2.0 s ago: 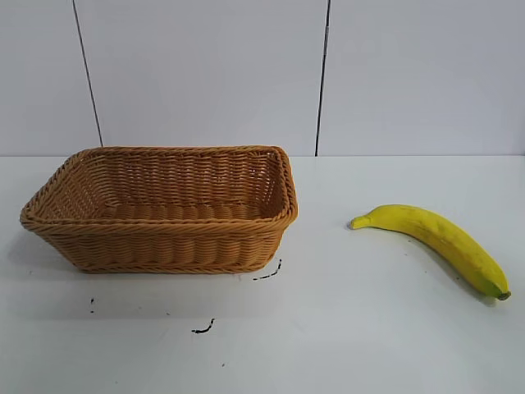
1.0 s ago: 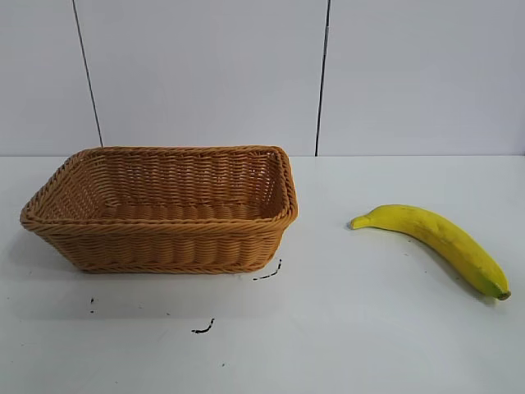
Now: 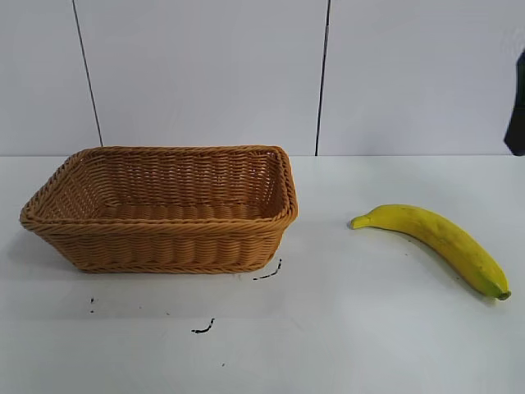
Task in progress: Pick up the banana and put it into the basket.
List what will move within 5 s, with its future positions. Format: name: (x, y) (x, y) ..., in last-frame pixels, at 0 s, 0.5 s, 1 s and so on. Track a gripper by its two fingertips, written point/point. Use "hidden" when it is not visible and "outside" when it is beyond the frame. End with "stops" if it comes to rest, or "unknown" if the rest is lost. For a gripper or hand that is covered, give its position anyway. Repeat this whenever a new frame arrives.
yellow banana: (440, 241) (440, 241) (440, 241) (440, 241) (440, 241) (440, 241) (440, 241) (440, 241) (440, 239) (444, 194) (420, 116)
black robot gripper: (517, 155)/(523, 149) (440, 155)/(509, 148) (418, 216)/(485, 211) (414, 223)/(479, 218) (409, 231)/(474, 225) (407, 237)/(471, 230) (408, 242)/(473, 234) (399, 247)/(460, 234) (414, 251)/(466, 239) (439, 204)/(472, 191) (415, 129)/(449, 114)

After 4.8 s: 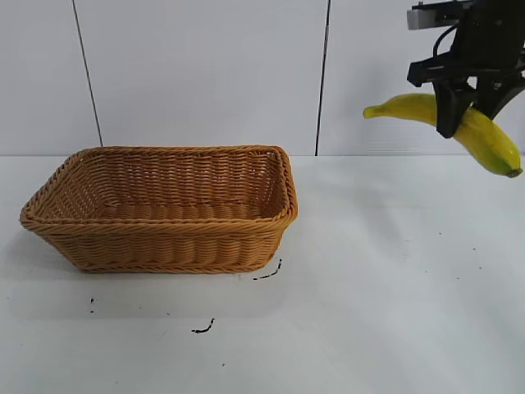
yellow banana: (452, 125) (373, 103) (285, 122) (191, 165) (170, 171) (174, 196) (176, 203) stops
black robot gripper: (446, 137)/(482, 123) (367, 117)/(400, 101) (273, 139)/(305, 126) (171, 186)/(202, 177) (146, 190)/(176, 185) (151, 163)/(170, 152) (235, 112)/(287, 105) (343, 93)/(416, 91) (436, 96)/(514, 98) outside outside

